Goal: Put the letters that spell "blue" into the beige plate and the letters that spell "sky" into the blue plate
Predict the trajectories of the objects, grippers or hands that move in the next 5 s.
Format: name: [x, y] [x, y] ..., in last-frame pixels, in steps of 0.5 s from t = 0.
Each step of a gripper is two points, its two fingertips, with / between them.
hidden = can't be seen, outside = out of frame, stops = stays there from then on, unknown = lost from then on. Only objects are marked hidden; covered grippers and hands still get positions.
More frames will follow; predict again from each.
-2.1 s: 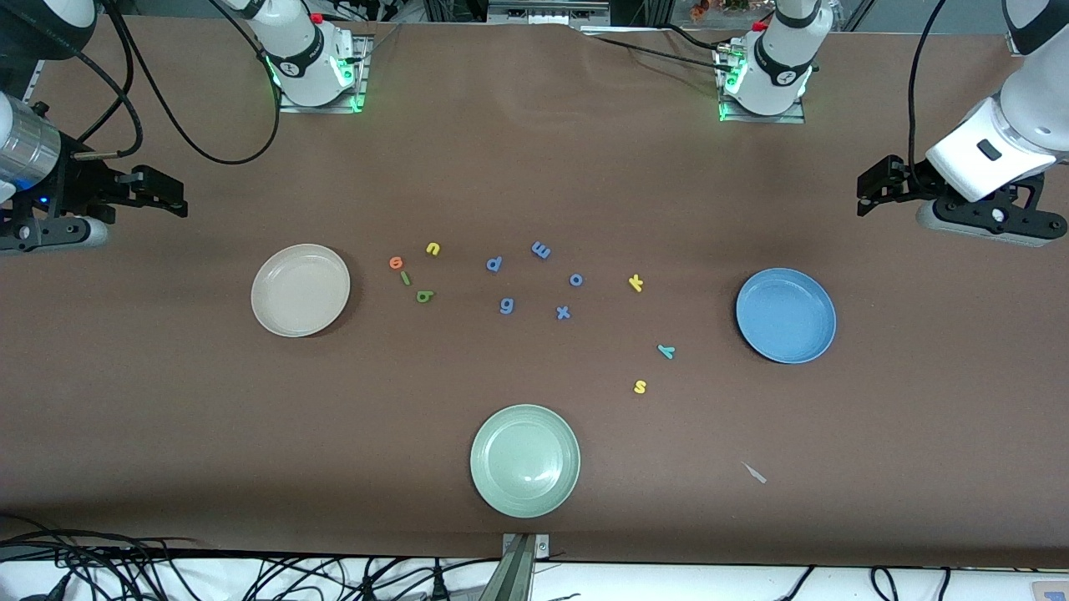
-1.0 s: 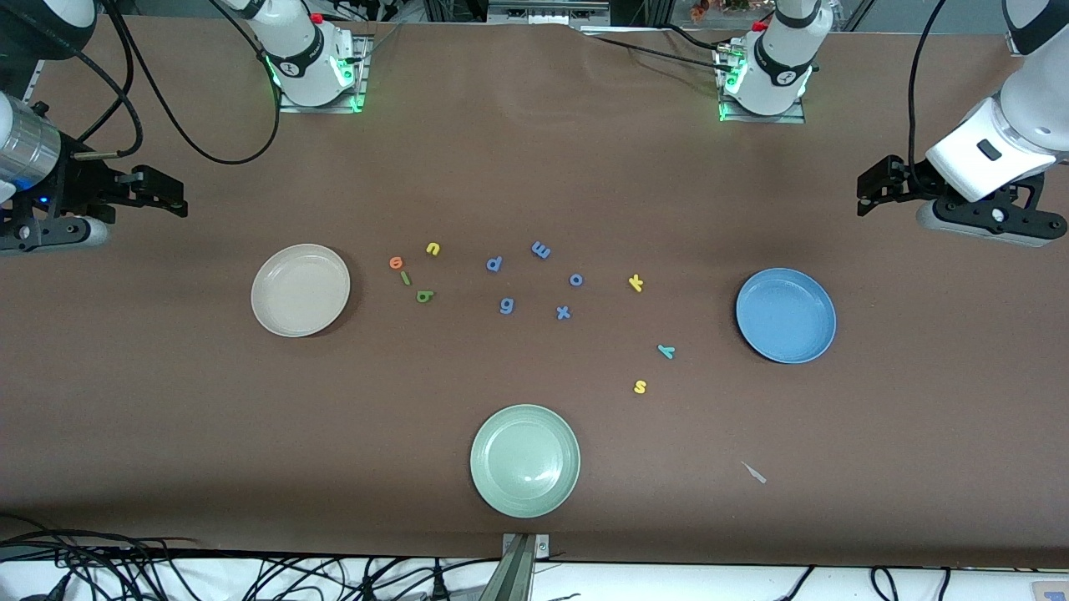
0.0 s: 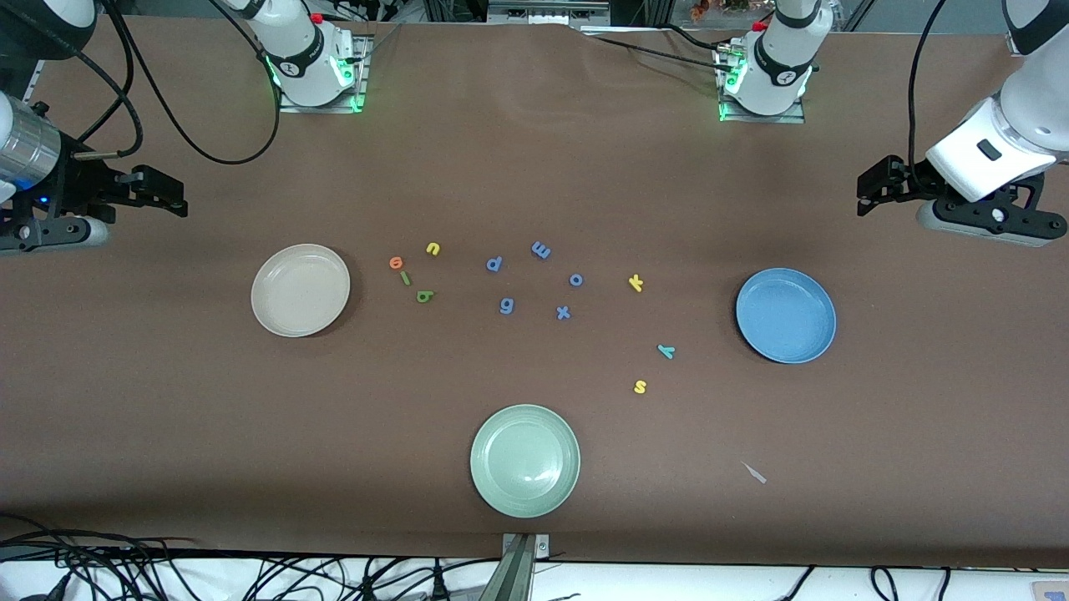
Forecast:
robot's left gripper: [862, 209]/[928, 221] [862, 209]/[928, 221] [834, 212]/[899, 227] [733, 286]/[788, 310] [655, 345]/[700, 368] [620, 377]/[659, 398] [623, 380]/[654, 396] [634, 388]/[644, 393] [671, 383]/[681, 388] [757, 339]/[767, 344] [767, 318]/[777, 322]
robot's right gripper: [117, 216]/[183, 210] [116, 216]/[182, 210] [101, 216]/[167, 211] [107, 219]/[173, 210] [112, 213]/[177, 201] [139, 220]/[199, 209] [258, 242]/[311, 235] [338, 235]/[384, 232] [364, 244]/[406, 240] [380, 250]/[421, 242] [367, 259]/[407, 250]

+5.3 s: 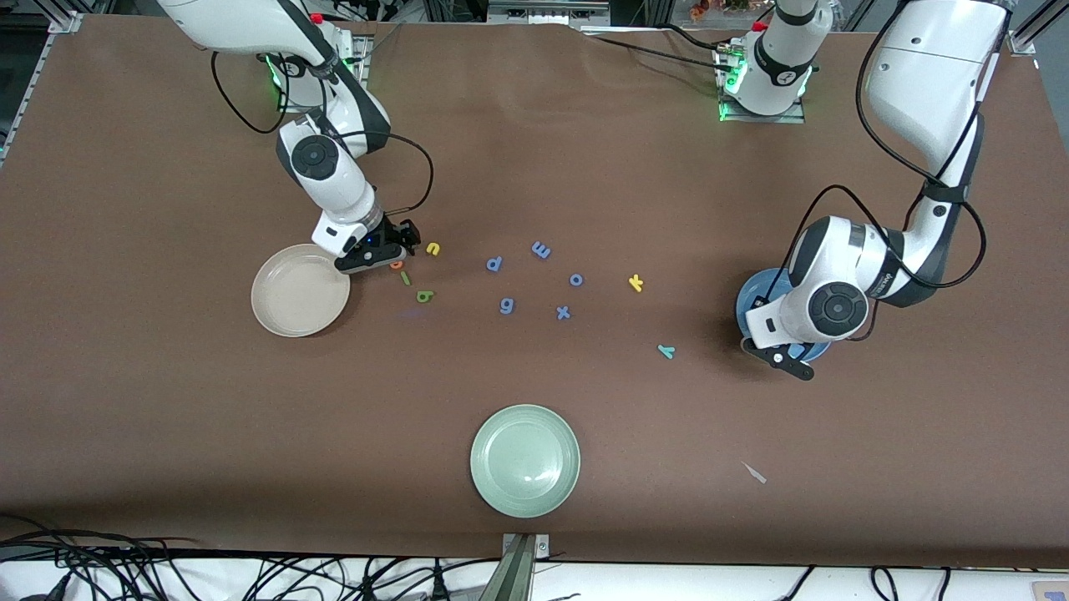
orange letter e: [396, 262] [397, 263] [389, 267] [369, 277] [348, 287] [326, 298] stops
robot's left gripper: [772, 317]/[782, 322] [745, 302]/[782, 319] [670, 276]/[718, 282] [624, 280]/[669, 273] [608, 282]/[649, 273] [611, 285]/[646, 275] [622, 285]/[632, 282] [654, 289]/[665, 286] [719, 307]/[730, 306] [767, 318]/[781, 318] [731, 319]/[776, 317]
robot's right gripper: [373, 262]/[410, 253] [382, 263]/[407, 256] [391, 263]/[402, 260] [340, 271]/[353, 267] [295, 285]/[313, 279] [338, 274]/[371, 265] [375, 274]/[407, 265] [388, 276]/[416, 267] [393, 276]/[415, 269] [397, 276]/[414, 270] [403, 275]/[409, 273]

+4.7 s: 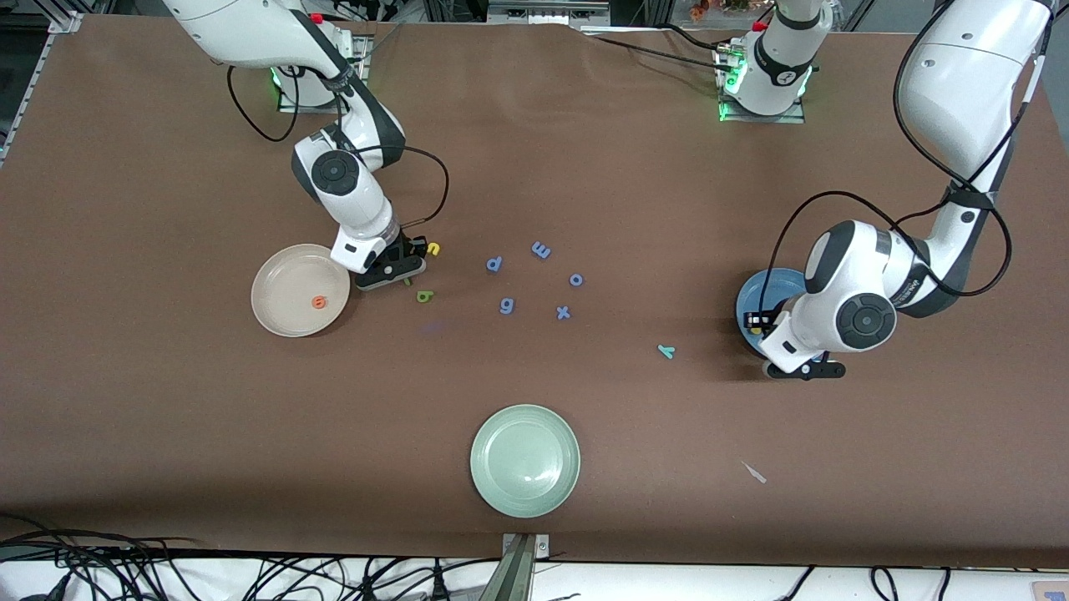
green letter l: [404, 277] hidden hidden hidden [309, 290] [309, 290] [309, 290] [309, 290] [309, 290] hidden hidden
robot's left gripper: [754, 318]/[782, 318] [702, 315]/[748, 308] [650, 336]/[690, 319] [663, 354]/[690, 338] [654, 355]/[676, 340] [661, 353]/[671, 347] [666, 355]/[675, 349] [704, 353]/[715, 348] [783, 345]/[796, 342] [774, 332]/[800, 329] [777, 332]/[826, 328]
robot's right gripper: [399, 276]/[413, 271] [400, 277]/[404, 275] [326, 288]/[330, 286] [300, 291]/[324, 282] [358, 294]/[388, 286] [401, 297]/[430, 292] [410, 300]/[439, 295] [413, 299]/[439, 294] [417, 299]/[434, 296] [349, 313]/[366, 308] [310, 302]/[331, 295]

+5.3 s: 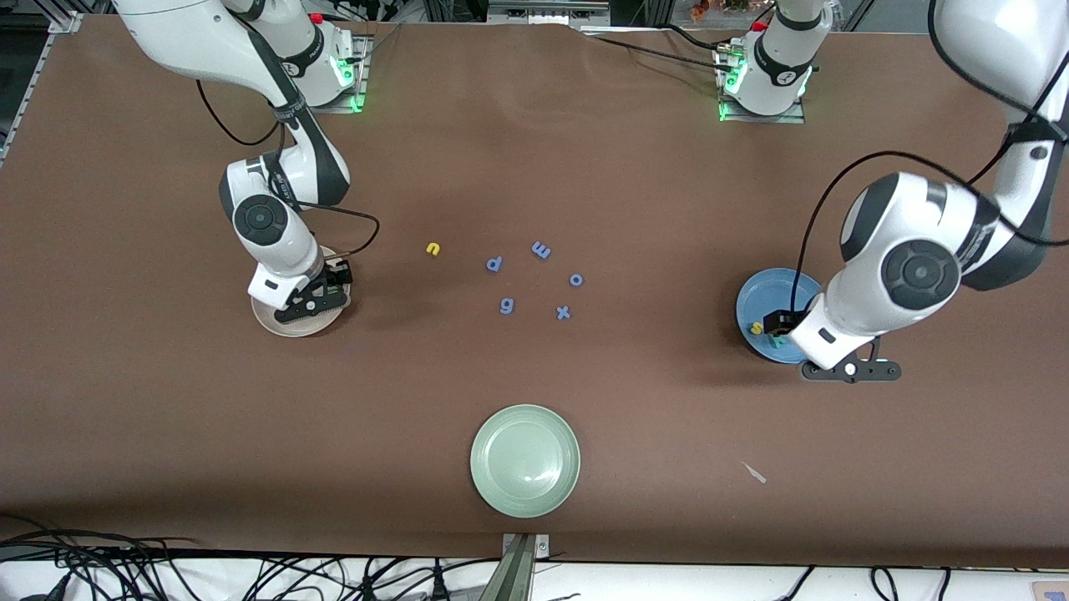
yellow letter u: [433, 249] [433, 249] [433, 249] [433, 249] [433, 249] hidden hidden hidden hidden hidden [321, 262]
robot's left gripper: [777, 329]/[832, 328] [820, 316]/[884, 313] [888, 279]/[955, 277] [882, 232]/[951, 231] [872, 211]/[939, 214] stops
robot's right gripper: [306, 297]/[338, 289] [351, 273]/[385, 272] [365, 251]/[399, 256] [390, 241]/[421, 250] [421, 241]/[449, 249] [425, 247]/[452, 255] [423, 251]/[446, 258] [422, 257]/[433, 260] [329, 274]/[342, 274] [309, 271]/[334, 272] [256, 275]/[305, 275]

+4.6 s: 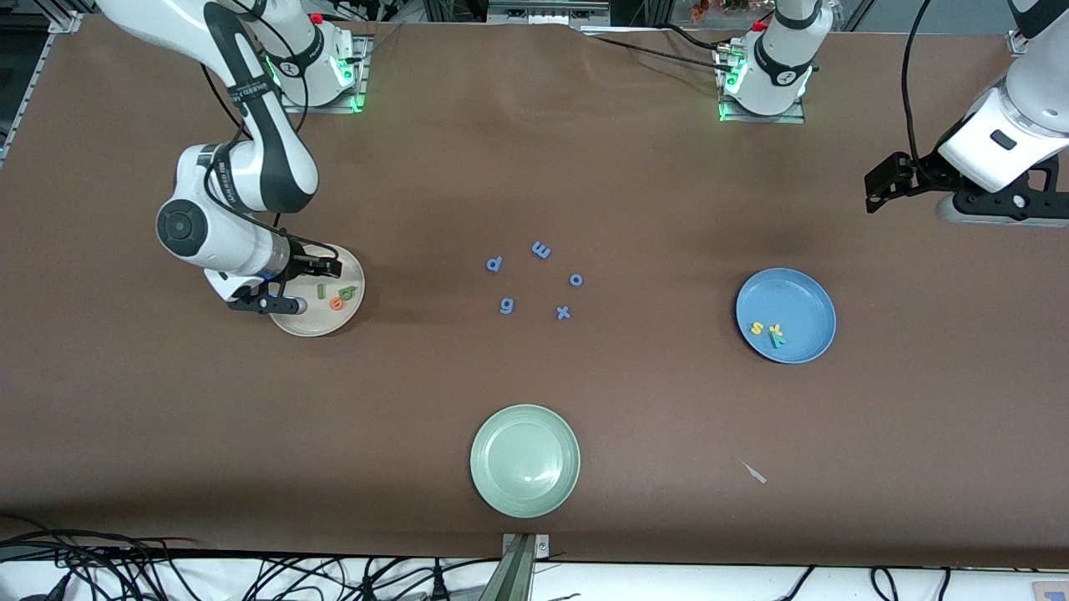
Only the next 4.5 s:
robot's right gripper: [305, 270]/[335, 273] [244, 275]/[296, 275] [184, 252]/[245, 250] [96, 211]/[163, 209] [117, 204]/[181, 201] [101, 201]/[169, 198] [83, 193]/[153, 192] [79, 196]/[149, 195] [79, 205]/[150, 204] [84, 207]/[154, 205]

